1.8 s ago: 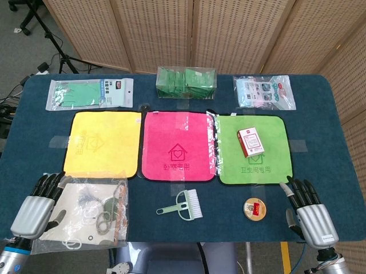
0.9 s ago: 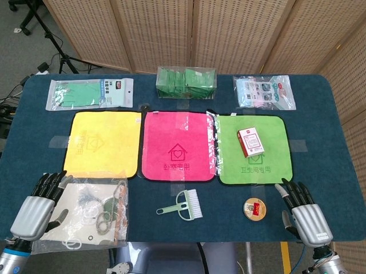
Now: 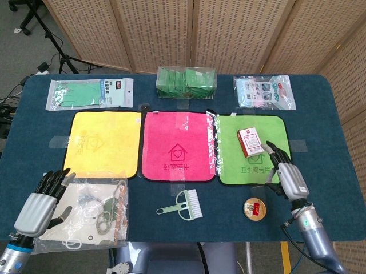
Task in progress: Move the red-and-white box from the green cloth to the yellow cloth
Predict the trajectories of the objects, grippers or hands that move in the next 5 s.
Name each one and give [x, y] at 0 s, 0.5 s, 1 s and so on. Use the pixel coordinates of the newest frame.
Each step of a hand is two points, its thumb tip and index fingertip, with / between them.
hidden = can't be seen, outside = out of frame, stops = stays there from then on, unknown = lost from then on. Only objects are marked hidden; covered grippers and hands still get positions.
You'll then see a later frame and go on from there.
red-and-white box: [250, 142] [250, 142] [250, 142] [250, 142] [248, 142] [233, 144] [220, 147] [205, 151] [188, 156] [177, 162] [175, 164]
left robot hand: [71, 207]/[75, 174] [72, 207]/[77, 174] [74, 207]/[79, 175] [76, 209]/[82, 177] [77, 210]/[85, 178] [79, 212]/[87, 180] [80, 214]/[88, 181] [80, 214]/[89, 181] [79, 212]/[88, 180] [78, 212]/[87, 180] [82, 213]/[90, 181]
right robot hand: [273, 170]/[262, 145] [255, 138]/[245, 119] [268, 136]/[259, 120] [265, 143]/[256, 127] [260, 149]/[251, 134] [245, 153]/[235, 138] [232, 158]/[221, 143] [217, 162]/[206, 147] [201, 168]/[189, 153] [190, 173]/[177, 159] [210, 174]/[196, 158]

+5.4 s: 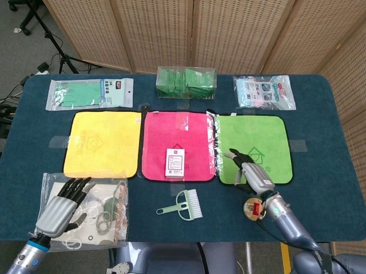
red-and-white box: [175, 163] [175, 163] [175, 163] [175, 163] [175, 163] [170, 161] [157, 153] [139, 143] [130, 139] stops
left robot hand: [86, 214]/[95, 183] [97, 205]/[110, 178] [130, 183]/[152, 163] [169, 176]/[190, 166] [174, 177]/[195, 172] [163, 175]/[181, 170] [147, 172]/[163, 166] [124, 168]/[138, 158] [109, 161]/[125, 148] [122, 155]/[139, 142] [132, 157]/[149, 144]
right robot hand: [239, 171]/[224, 154] [283, 192]/[269, 170] [284, 194]/[271, 170] [292, 190]/[279, 166] [297, 188]/[284, 164] [295, 189]/[283, 165] [294, 189]/[281, 165] [291, 191]/[278, 167] stops

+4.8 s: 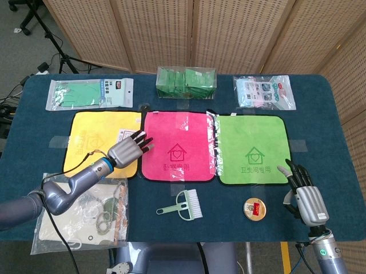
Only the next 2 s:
red-and-white box: [130, 139] [124, 140] [108, 141] [104, 141] [104, 141]
left robot hand: [136, 158]/[154, 146] [125, 155]/[141, 142] [100, 156]/[116, 143] [82, 158]/[98, 135] [76, 195]/[82, 158]
right robot hand: [291, 191]/[278, 167] [292, 191]/[278, 167] [290, 194]/[277, 169] [288, 197]/[274, 173] [283, 202]/[271, 178]

